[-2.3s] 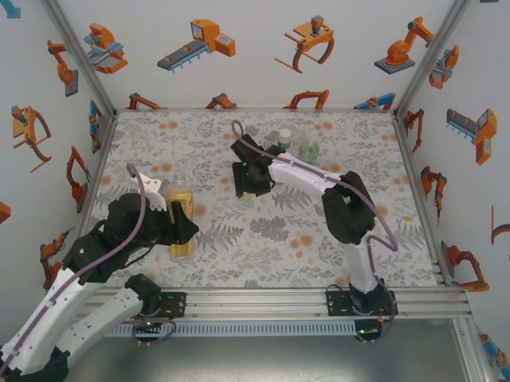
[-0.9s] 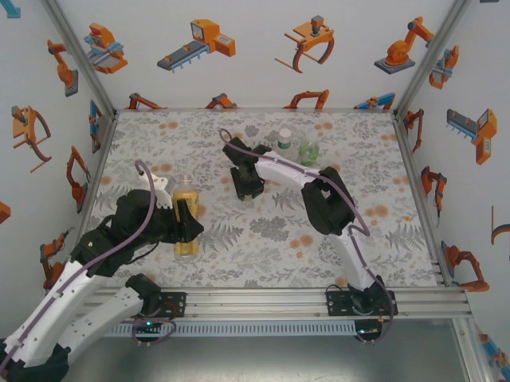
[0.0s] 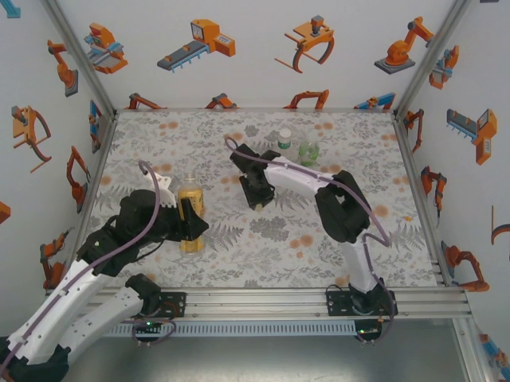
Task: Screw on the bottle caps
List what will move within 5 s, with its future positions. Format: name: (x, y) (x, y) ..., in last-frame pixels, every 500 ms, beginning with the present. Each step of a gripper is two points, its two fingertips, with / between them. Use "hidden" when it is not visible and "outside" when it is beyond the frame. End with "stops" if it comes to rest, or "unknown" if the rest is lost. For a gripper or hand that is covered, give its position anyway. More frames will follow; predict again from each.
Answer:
cream bottle cap: (258, 207) (268, 235) (271, 255) (270, 255) (270, 255) (270, 255) (267, 254) (262, 248) (274, 237) (279, 238) (279, 238)
robot's right gripper: (249, 197)/(258, 194) (266, 233)/(275, 230) (260, 244)/(272, 240) (258, 241)/(271, 238) (257, 241)/(269, 238) (258, 243)/(270, 240) (257, 245)/(266, 243) (256, 233)/(262, 233) (279, 220)/(286, 224) (274, 211)/(285, 213) (269, 225)/(281, 224)

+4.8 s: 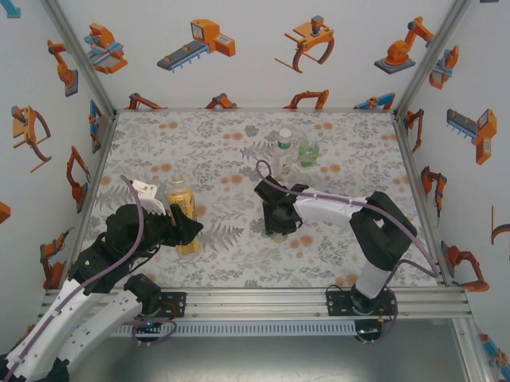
yellow-labelled bottle: (183, 220) (185, 219) (187, 218) (187, 217) (191, 219) (202, 229) (217, 243) (226, 250) stops
cream bottle cap: (279, 238) (278, 239) (278, 240) (277, 240) (276, 236) (273, 229) (269, 221) (270, 233) (269, 245) (268, 248) (267, 249)
robot's left gripper: (183, 210)/(196, 211) (187, 209)/(200, 210) (187, 209)/(200, 210) (187, 209)/(200, 210) (189, 210)/(202, 211) (210, 217)/(219, 224) (226, 236)/(229, 253) (237, 251)/(238, 268) (239, 251)/(241, 269) stops
robot's right gripper: (269, 222)/(280, 221) (270, 228)/(281, 227) (270, 228)/(280, 227) (269, 228)/(280, 227) (271, 227)/(280, 226) (265, 207)/(273, 204) (263, 216)/(267, 207) (264, 234)/(264, 222) (264, 246)/(263, 234) (262, 249)/(261, 237) (263, 250)/(261, 238)

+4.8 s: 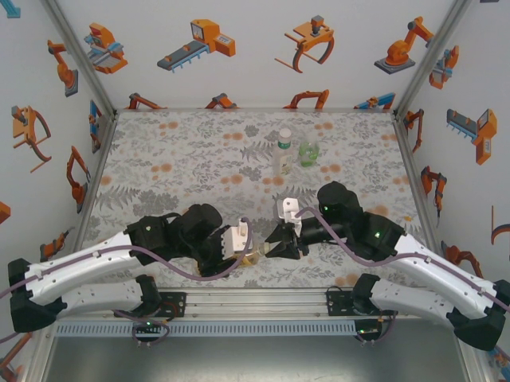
yellow-labelled bottle: (226, 253) (227, 254) (228, 255) (224, 257) (224, 255) (224, 257) (225, 259) (225, 256) (223, 248) (209, 240) (202, 237)
cream bottle cap: (267, 248) (268, 249) (269, 251) (266, 253) (265, 251) (265, 254) (264, 256) (264, 253) (266, 246) (275, 242) (278, 237)
robot's left gripper: (239, 253)/(241, 270) (241, 253)/(242, 271) (242, 254)/(243, 272) (240, 255)/(240, 273) (240, 254)/(241, 272) (240, 255)/(241, 273) (239, 256)/(239, 273) (239, 253)/(240, 271) (242, 243)/(244, 261) (225, 230)/(232, 248) (218, 225)/(226, 242)
robot's right gripper: (261, 249)/(260, 237) (262, 250)/(261, 239) (262, 252)/(260, 240) (260, 255)/(258, 243) (258, 255)/(257, 242) (255, 249)/(257, 239) (257, 239)/(263, 238) (265, 235)/(272, 240) (265, 225)/(272, 227) (270, 224)/(280, 224) (269, 223)/(278, 221)

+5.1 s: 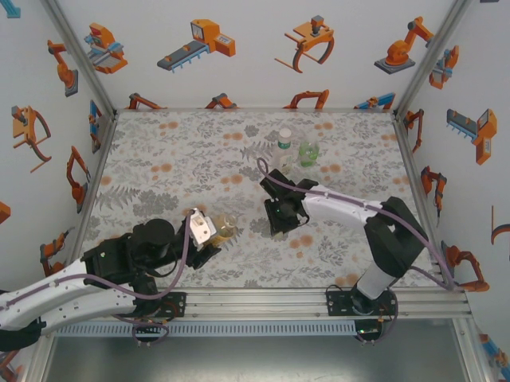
yellow-labelled bottle: (202, 236) (203, 236) (205, 236) (204, 236) (204, 236) (205, 236) (205, 237) (212, 241) (216, 243) (218, 244) (221, 246)
cream bottle cap: (278, 236) (275, 234) (275, 234) (275, 234) (275, 234) (275, 234) (275, 234) (269, 225) (264, 228) (261, 234) (258, 240)
robot's left gripper: (218, 225)/(226, 242) (219, 225)/(227, 242) (220, 226)/(228, 243) (219, 225)/(228, 242) (220, 225)/(228, 242) (220, 225)/(228, 242) (220, 226)/(228, 242) (226, 232)/(232, 249) (234, 239)/(237, 258) stops
robot's right gripper: (269, 222)/(278, 220) (265, 220)/(276, 217) (262, 220)/(274, 217) (262, 221)/(274, 219) (263, 220)/(274, 219) (264, 222)/(274, 221) (264, 222)/(273, 221) (259, 206)/(267, 203) (262, 216)/(265, 206) (254, 238)/(254, 226) (251, 239)/(250, 227)

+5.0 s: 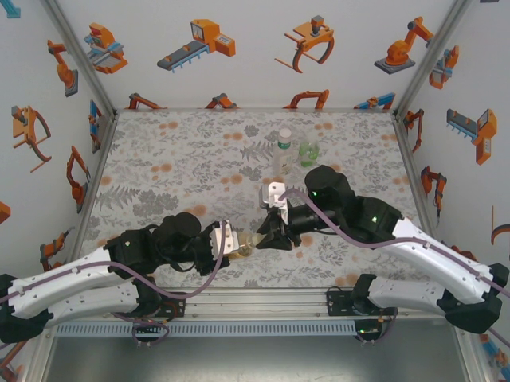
robot's right gripper: (251, 239)/(250, 227) (248, 239)/(248, 227) (247, 239)/(247, 227) (248, 239)/(248, 227) (246, 228)/(250, 220) (255, 226)/(263, 227) (258, 224)/(265, 228) (252, 217)/(265, 222) (257, 205)/(274, 202) (261, 246)/(260, 224) (258, 249)/(254, 231)

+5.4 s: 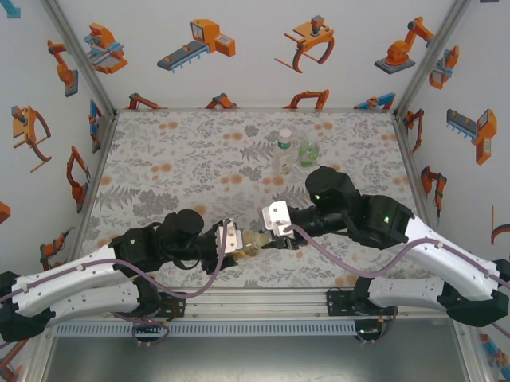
robot's right gripper: (255, 247)/(252, 233) (250, 234)/(252, 223) (254, 222)/(262, 226) (251, 209)/(268, 209) (257, 238)/(259, 214) (257, 251)/(252, 232) (253, 250)/(249, 234) (247, 234)/(248, 223) (255, 217)/(264, 219) (247, 207)/(261, 204) (252, 240)/(252, 217)

